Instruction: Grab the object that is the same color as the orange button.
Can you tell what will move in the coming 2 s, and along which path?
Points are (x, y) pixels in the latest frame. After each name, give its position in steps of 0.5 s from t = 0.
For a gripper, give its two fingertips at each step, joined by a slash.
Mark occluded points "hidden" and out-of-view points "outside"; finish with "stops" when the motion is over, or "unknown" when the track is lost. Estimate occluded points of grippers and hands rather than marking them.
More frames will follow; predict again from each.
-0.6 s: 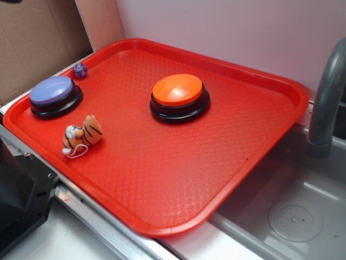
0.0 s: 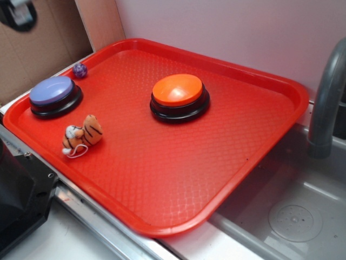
orange plush tiger toy: (83, 136) (85, 134) (93, 128) (93, 94) (84, 43)
robot's right gripper: (2, 16)/(27, 27) (38, 99)/(55, 117) (86, 136)/(100, 156) (102, 135)/(109, 150) (82, 63)/(90, 80)

